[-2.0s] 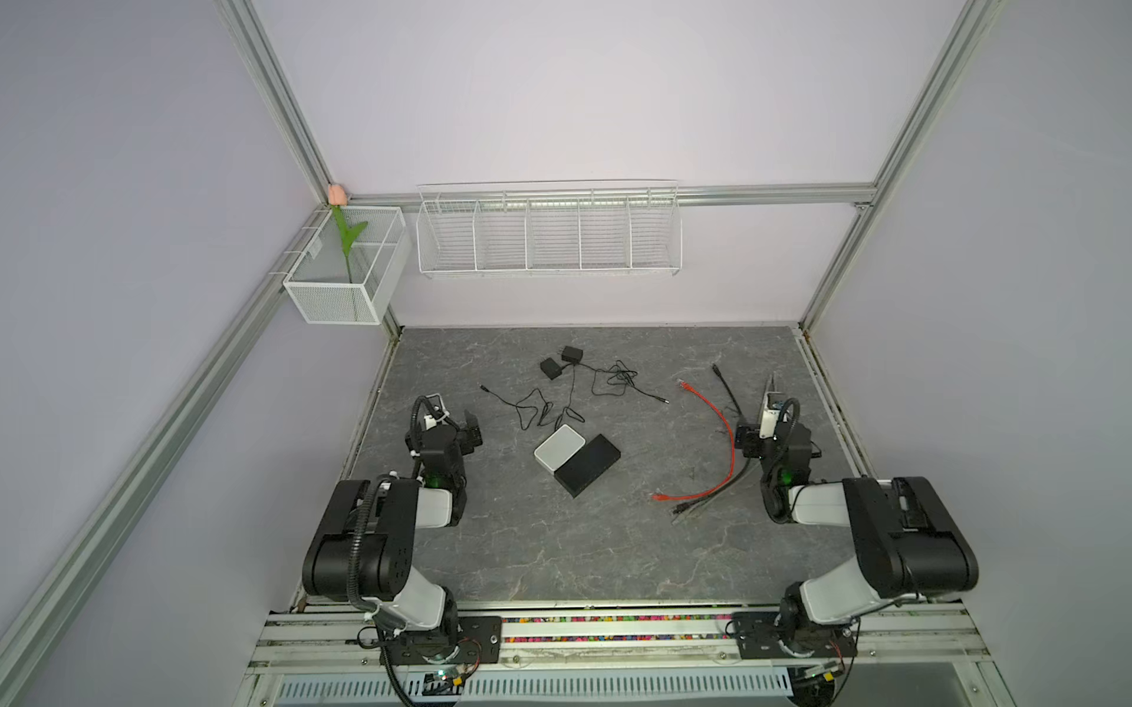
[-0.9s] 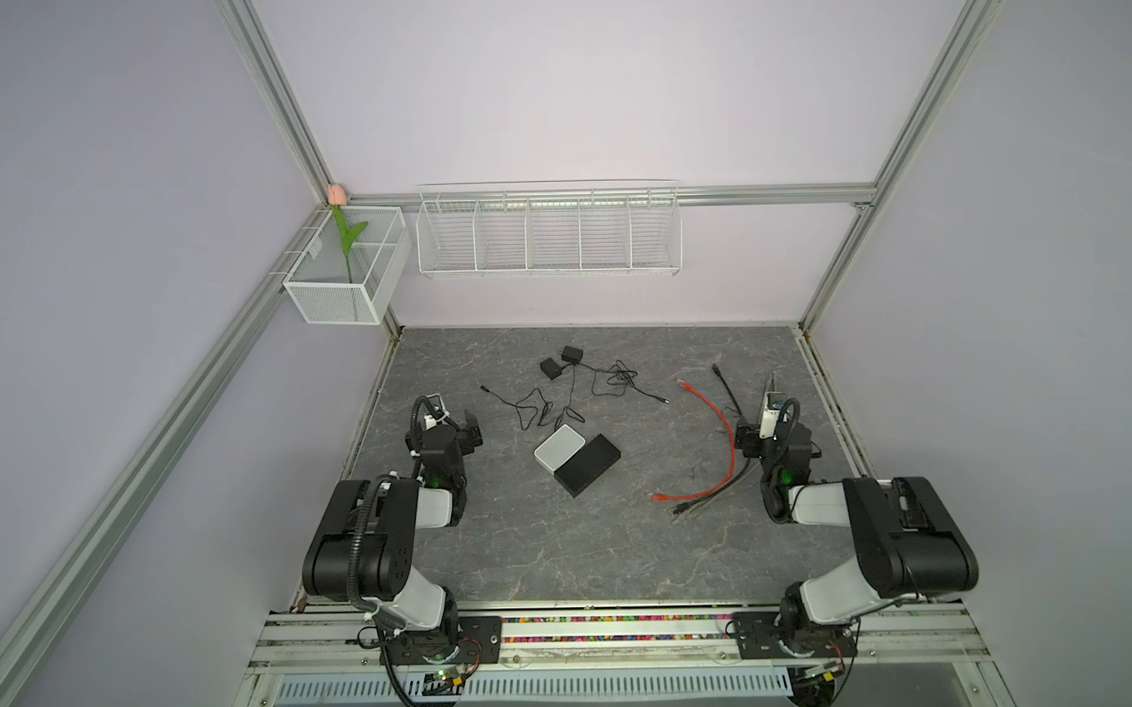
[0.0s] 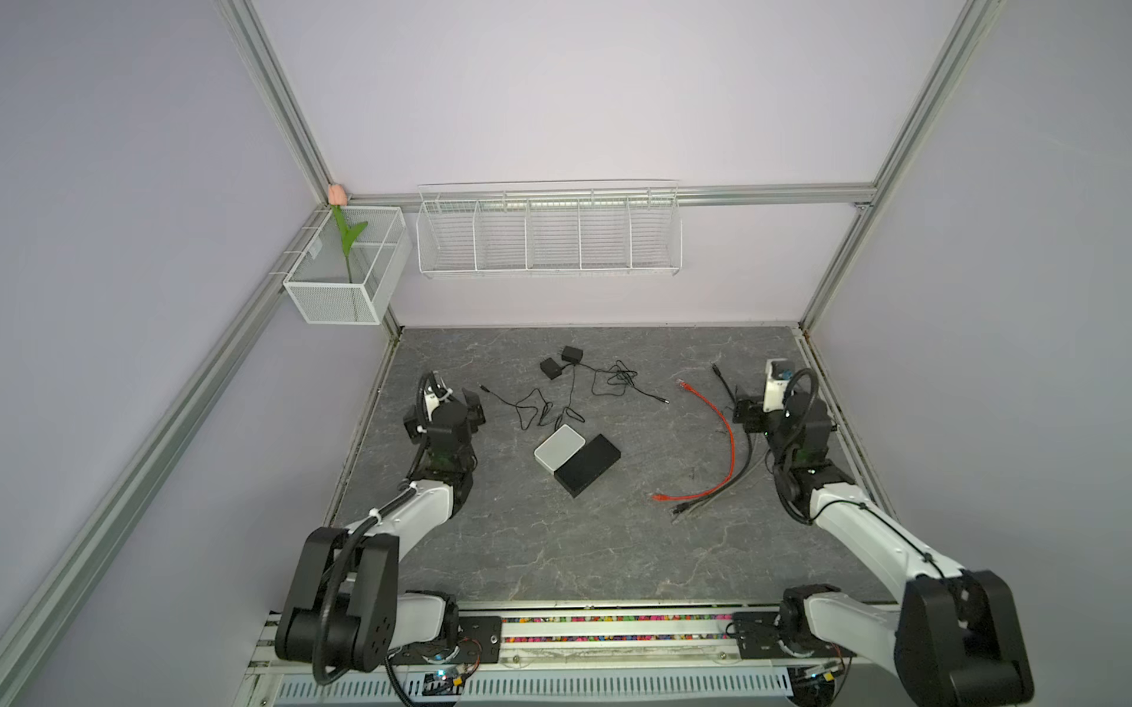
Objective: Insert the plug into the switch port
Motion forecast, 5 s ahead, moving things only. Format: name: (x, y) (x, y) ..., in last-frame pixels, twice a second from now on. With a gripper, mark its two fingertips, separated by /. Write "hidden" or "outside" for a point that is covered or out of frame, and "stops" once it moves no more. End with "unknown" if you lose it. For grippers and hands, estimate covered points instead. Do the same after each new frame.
black power cable with plug: (540, 401) (540, 401) (540, 401) (540, 401) (540, 401) (555, 392) (559, 384) (562, 378) (568, 380) (571, 382) (590, 386)
left gripper: (453, 396)/(472, 392) (508, 385)/(518, 408) (513, 390)/(522, 411) (518, 394)/(525, 413) (524, 399)/(529, 415) (538, 371)/(540, 378) (540, 359)/(540, 366) (547, 359)/(547, 364) (554, 364)/(554, 369) (555, 366)/(555, 371) (564, 359)/(567, 374)
right gripper: (734, 412)/(746, 398) (702, 428)/(695, 403) (700, 446)/(688, 419) (699, 464)/(681, 434) (697, 481)/(674, 449) (688, 479)/(665, 451) (644, 498)/(621, 472) (619, 472)/(600, 445) (598, 430)/(575, 410) (580, 412)/(562, 396) (592, 378)/(587, 369)

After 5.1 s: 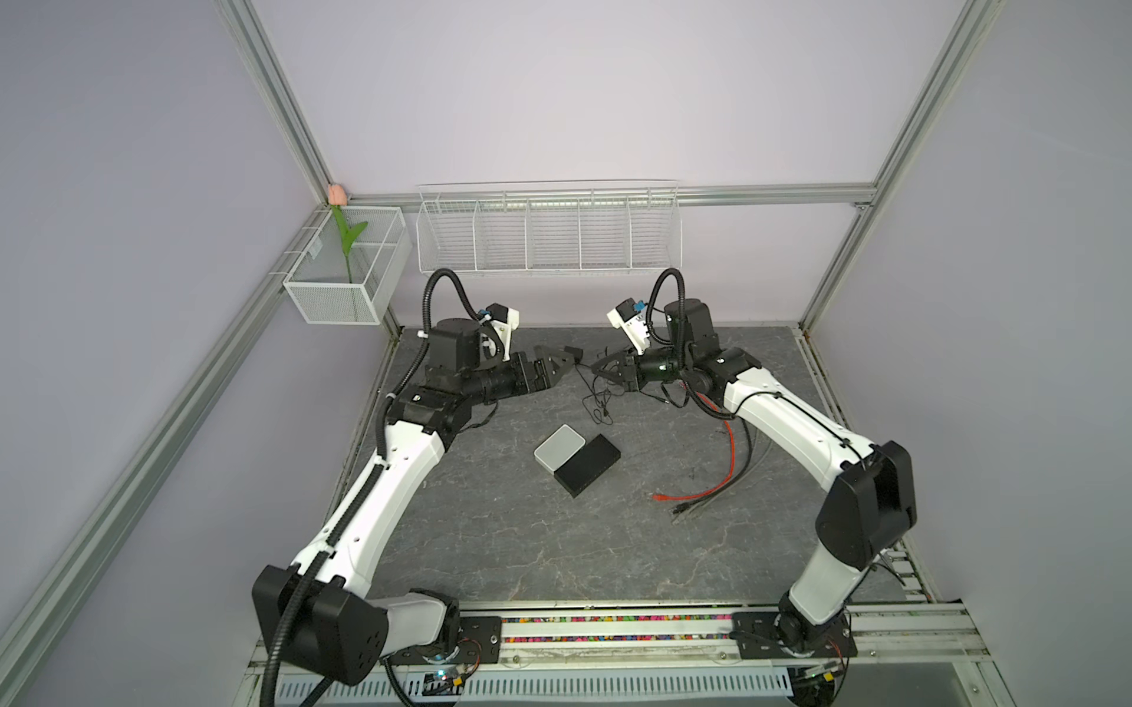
left gripper: (566, 357)/(570, 375) (592, 398)/(596, 417) (598, 405)/(600, 423) (610, 397)/(612, 414) (617, 390)/(619, 400) (623, 389)/(623, 396) (626, 387)/(626, 394) (624, 387)/(624, 394) (619, 387)/(619, 396) (594, 392)/(594, 411) (577, 415)/(577, 435)
right gripper: (594, 371)/(592, 364) (601, 353)/(601, 348) (600, 355)/(600, 349) (600, 348)/(600, 343) (607, 358)/(606, 350) (631, 402)/(625, 386) (642, 459)/(626, 440) (626, 442)/(617, 430) (615, 428)/(612, 422) (625, 409)/(625, 404) (634, 407)/(634, 402)

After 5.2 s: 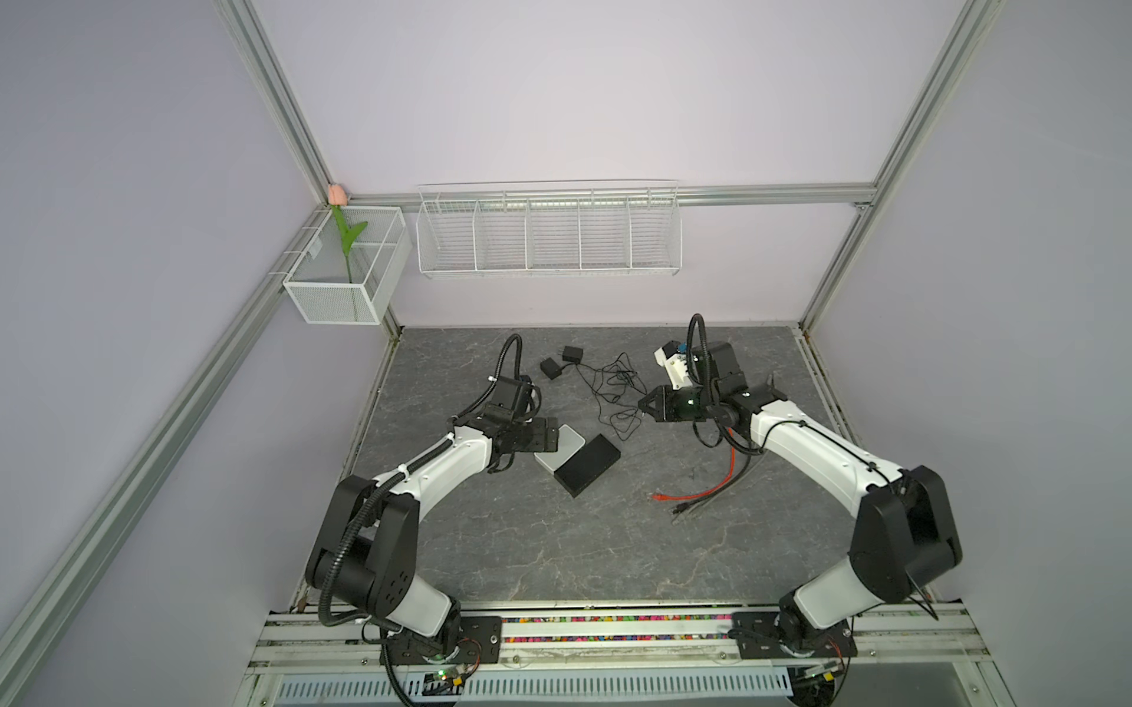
black network switch: (587, 463) (587, 463) (587, 463) (587, 463) (587, 463) (588, 464) (605, 479) stops
left gripper: (570, 426)/(570, 447) (584, 438)/(578, 460) (590, 445)/(580, 468) (594, 451)/(582, 475) (589, 449)/(577, 474) (584, 448)/(574, 473) (596, 459)/(583, 482) (587, 445)/(574, 468) stops

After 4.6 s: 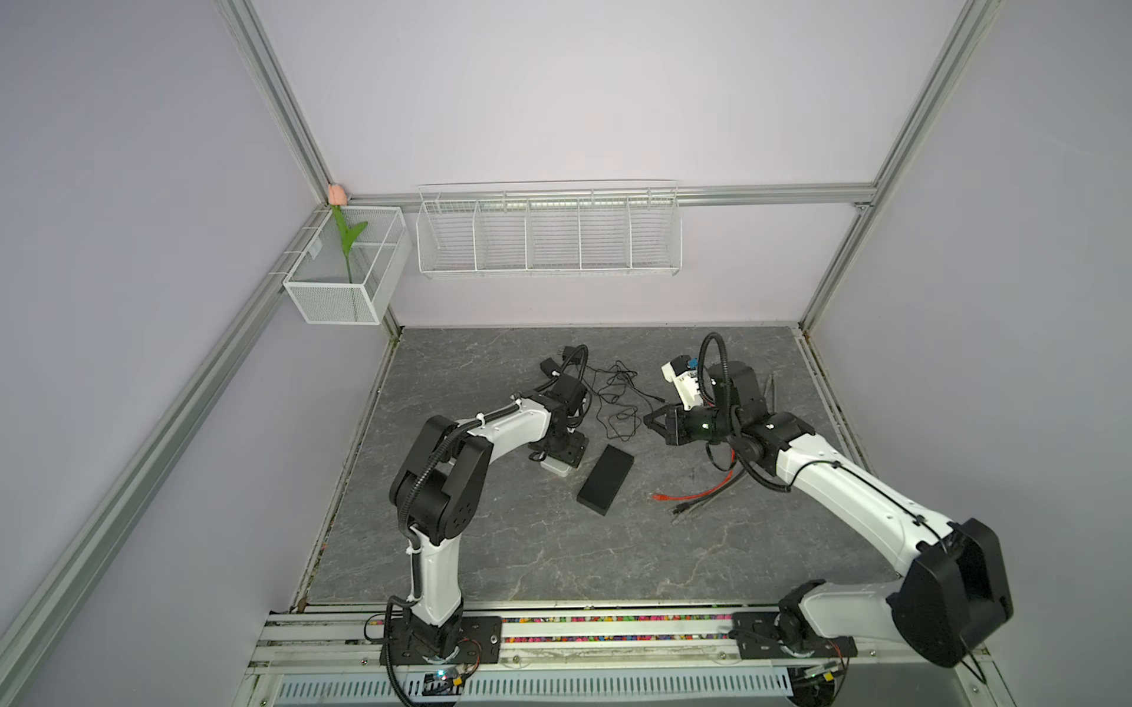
white network switch: (562, 458) (562, 461) (582, 431) (601, 460) (607, 481) (605, 489) stops
black power cable with plug: (614, 403) (614, 403) (615, 403) (613, 409) (609, 415) (606, 418) stops
left gripper: (584, 447)/(568, 468) (582, 451)/(566, 470) (584, 437)/(594, 452) (599, 468)/(615, 483) (603, 491)/(622, 508) (599, 499)/(619, 518) stops
right gripper: (642, 421)/(642, 415) (646, 421)/(646, 415) (653, 410)/(653, 405) (644, 434)/(644, 429) (631, 451)/(631, 446) (619, 458)/(619, 453) (612, 462)/(612, 456) (608, 464)/(608, 459) stops

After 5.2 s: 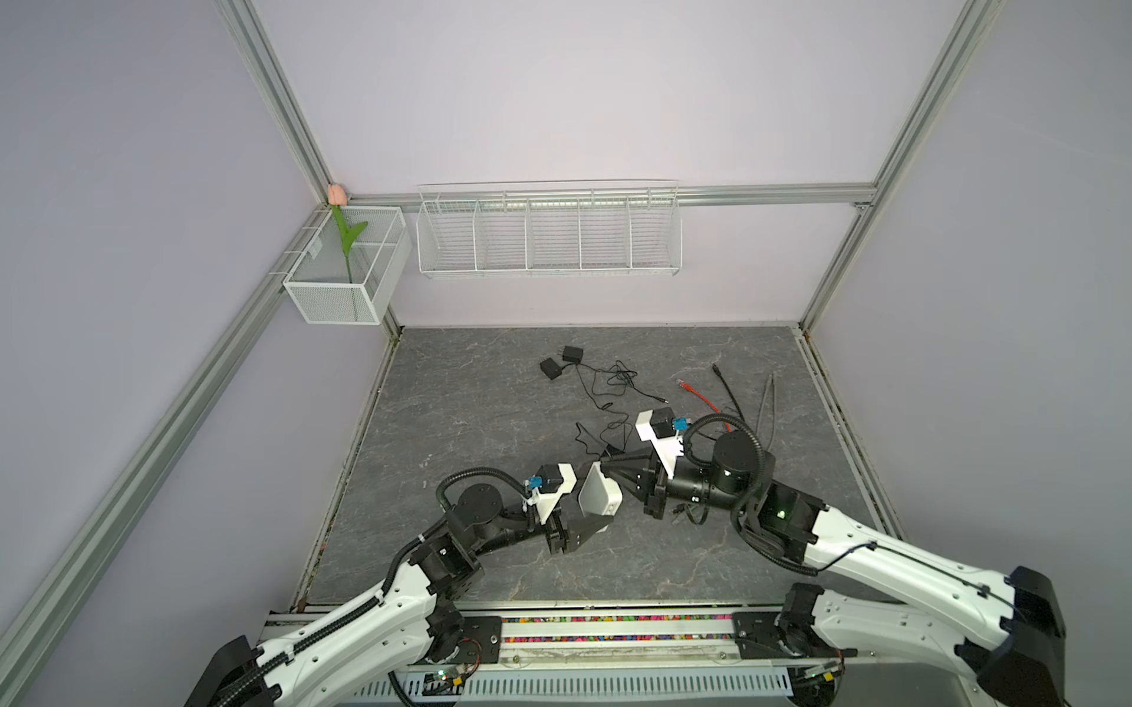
white network switch: (598, 491) (593, 489) (589, 488) (582, 484) (584, 484) (582, 486) (568, 474) (548, 466) (526, 461) (505, 457) (500, 458)
left gripper: (592, 502)/(612, 518) (588, 498)/(609, 514) (584, 495)/(603, 511) (577, 493)/(596, 507) (580, 493)/(600, 507) (578, 495)/(598, 509) (565, 481)/(586, 492) (545, 471)/(567, 477) (521, 467)/(546, 468) (498, 462)/(524, 458) (493, 463)/(519, 458)
right gripper: (600, 467)/(600, 461) (595, 465)/(595, 459) (589, 463)/(589, 458) (582, 461)/(582, 456) (582, 474)/(589, 454) (601, 475)/(607, 456) (634, 509)/(625, 493) (629, 530)/(615, 515) (596, 528)/(583, 515) (563, 527)/(550, 516) (553, 526)/(544, 516)

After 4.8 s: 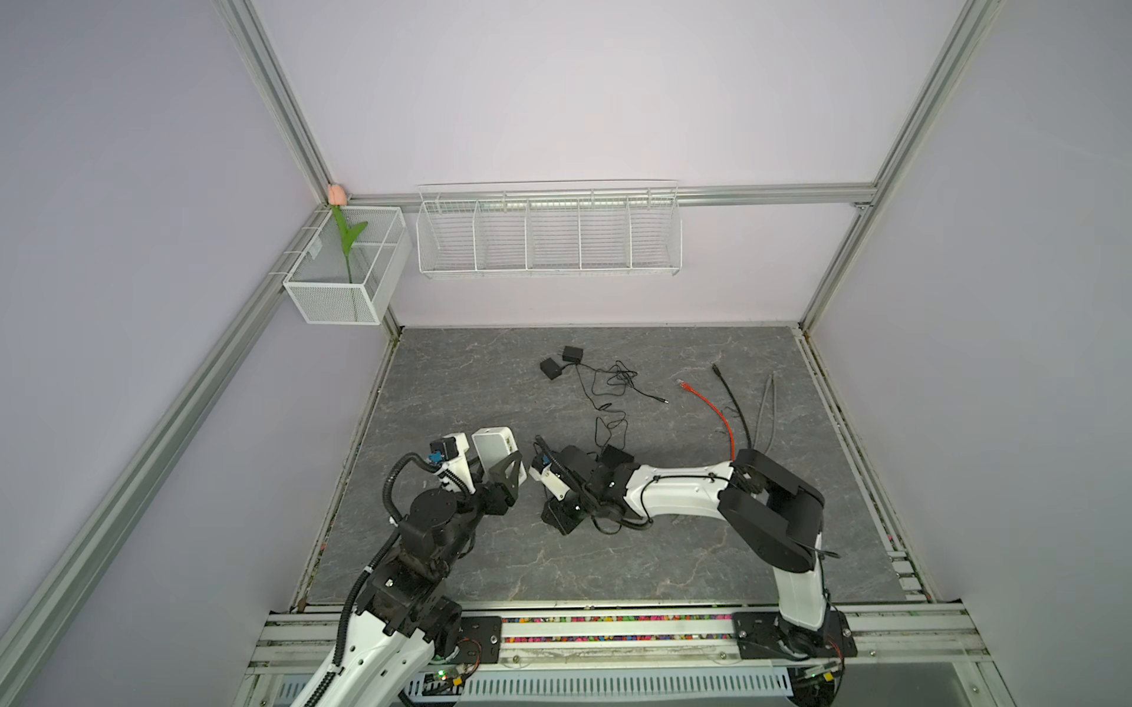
white network switch: (499, 456) (502, 461) (538, 483) (571, 497) (574, 499) (573, 501) (571, 502) (570, 502) (566, 500) stops
black power cable with plug: (600, 430) (600, 430) (587, 410) (592, 414) stops
left gripper: (492, 461)/(518, 456) (496, 466)/(521, 461) (532, 483)/(555, 490) (565, 504)/(585, 518) (569, 508)/(589, 522) (568, 508)/(589, 523) (568, 509)/(589, 523) (566, 508)/(588, 522) stops
right gripper: (554, 527)/(543, 516) (550, 524)/(545, 516) (576, 457)/(574, 452) (585, 459)/(585, 454) (582, 466)/(582, 461) (578, 472)/(578, 467) (574, 478)/(574, 473) (569, 481)/(569, 475) (563, 481)/(564, 475) (573, 489)/(582, 468) (578, 479)/(585, 461)

